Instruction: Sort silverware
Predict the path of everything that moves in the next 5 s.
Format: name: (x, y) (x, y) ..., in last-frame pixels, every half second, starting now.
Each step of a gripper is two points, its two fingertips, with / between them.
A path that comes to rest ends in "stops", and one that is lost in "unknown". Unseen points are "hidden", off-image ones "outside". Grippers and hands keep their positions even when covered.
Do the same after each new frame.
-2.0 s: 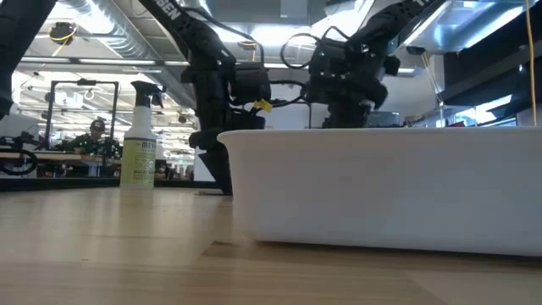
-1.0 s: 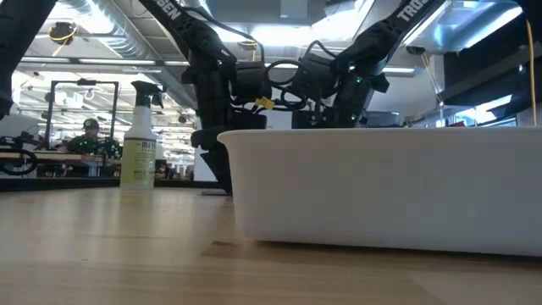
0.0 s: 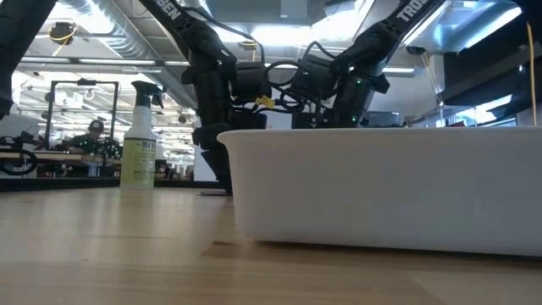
robot's left gripper: (232, 193)/(230, 194) (232, 193)/(230, 194) (233, 193)/(231, 194) (233, 193)/(231, 194) (237, 189)/(234, 187) (238, 188)/(235, 186) (238, 188)/(235, 186) (237, 188)/(234, 186) (238, 187)/(235, 186) stops
robot's right gripper: (317, 197)/(310, 193) (315, 196)/(314, 195) (314, 194)/(314, 194) (313, 189)/(313, 189) (308, 184)/(308, 184) (308, 185)/(308, 185) (307, 190)/(307, 190) stops

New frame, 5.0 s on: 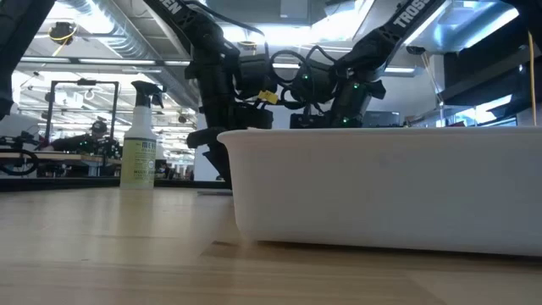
robot's left gripper: (242, 187)/(237, 189) (241, 186)/(236, 189) (236, 191)/(231, 194) (235, 193)/(231, 196) (235, 195)/(231, 197) (229, 197)/(227, 198) (227, 198)/(226, 198) (221, 198)/(220, 198) (222, 195)/(222, 195) (224, 191)/(224, 190) (227, 191)/(226, 190)
robot's right gripper: (308, 194)/(308, 194) (309, 192)/(309, 192) (300, 178)/(300, 178) (289, 177)/(289, 177) (289, 179)/(289, 180) (290, 180)/(289, 180) (289, 179)/(288, 179) (290, 180)/(287, 179) (289, 179)/(284, 178) (289, 183)/(285, 180) (284, 184)/(282, 184)

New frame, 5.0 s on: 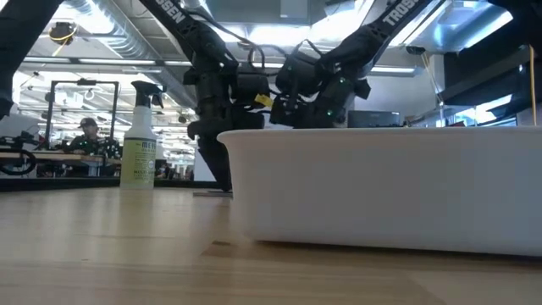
robot's left gripper: (227, 191)/(226, 190) (220, 191)/(219, 191) (229, 191)/(223, 191) (235, 197)/(228, 198) (231, 195)/(225, 196) (232, 188)/(226, 189) (235, 189)/(228, 189) (235, 193)/(229, 193) (229, 200)/(222, 201) (224, 202)/(222, 203) (219, 201)/(216, 201)
robot's right gripper: (284, 184)/(282, 184) (286, 193)/(286, 193) (287, 194)/(287, 194) (290, 195)/(290, 195) (291, 196)/(291, 196) (291, 196)/(291, 196) (292, 197)/(292, 197) (291, 196)/(291, 196) (291, 196)/(291, 196) (290, 196)/(290, 196) (294, 167)/(294, 167)

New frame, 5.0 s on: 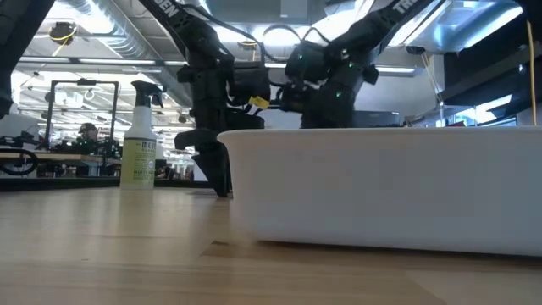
robot's left gripper: (219, 201)/(216, 201) (212, 196)/(210, 196) (215, 195)/(213, 195) (214, 195)/(213, 195) (210, 193)/(208, 193) (236, 171)/(235, 171) (253, 146)/(253, 145) (297, 83)/(298, 81) outside (305, 54)/(306, 53) (306, 72)/(306, 72)
robot's right gripper: (294, 167)/(294, 167) (295, 148)/(295, 148) (288, 144)/(288, 144) (297, 155)/(297, 155) (299, 144)/(299, 144) (307, 115)/(307, 115) (345, 84)/(345, 84) (379, 77)/(379, 77) (396, 83)/(396, 83) (391, 53)/(391, 53) (431, 58)/(427, 69)

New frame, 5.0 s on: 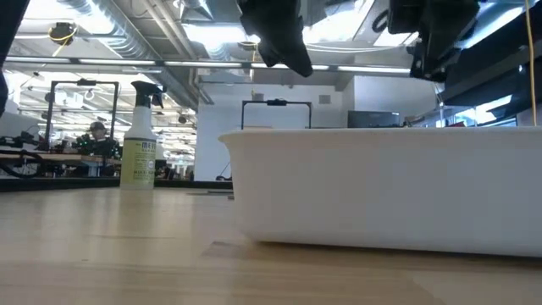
white plastic bin: (388, 191) (388, 191) (387, 191) (386, 191) (382, 190) (373, 190) (371, 190) (367, 190) (361, 190) stops
robot's left gripper: (306, 72)/(306, 72) (310, 104)/(310, 104) (294, 134)/(294, 133) (294, 131)/(294, 130) (294, 131)/(294, 130) (294, 131)/(294, 130) (294, 131)/(294, 130) (293, 131)/(293, 131) (293, 131)/(294, 131) (294, 131)/(294, 130) (332, 152)/(332, 153)
robot's right gripper: (431, 58)/(427, 69) (480, 101)/(468, 122) (475, 132)/(466, 151) (464, 162)/(457, 179) (466, 162)/(460, 182) (460, 126)/(450, 146) (460, 158)/(447, 169) (491, 169)/(476, 185) (540, 137)/(520, 165) (501, 166)/(484, 185) (487, 153)/(476, 170)

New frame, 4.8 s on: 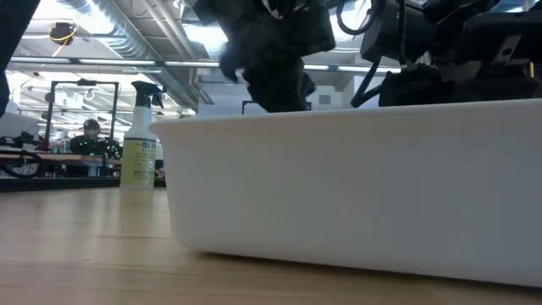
iridescent knife: hidden hidden hidden hidden hidden hidden hidden (456, 113) (451, 104) (432, 104) (420, 96)
robot's left gripper: (315, 142)/(315, 142) (332, 152)/(332, 152) (332, 160)/(330, 161) (331, 179)/(328, 182) (324, 205)/(321, 208) (322, 203)/(322, 203) (329, 161)/(329, 161) (331, 153)/(331, 153) (333, 148)/(333, 148) (333, 137)/(333, 137) (367, 104)/(367, 104)
robot's right gripper: (503, 172)/(487, 191) (460, 109)/(455, 122) (460, 100)/(455, 113) (471, 103)/(465, 116) (474, 105)/(468, 117) (476, 106)/(470, 118) (475, 108)/(468, 119) (471, 88)/(461, 104) (425, 15)/(422, 19) (450, 34)/(449, 34) (467, 27)/(467, 27)

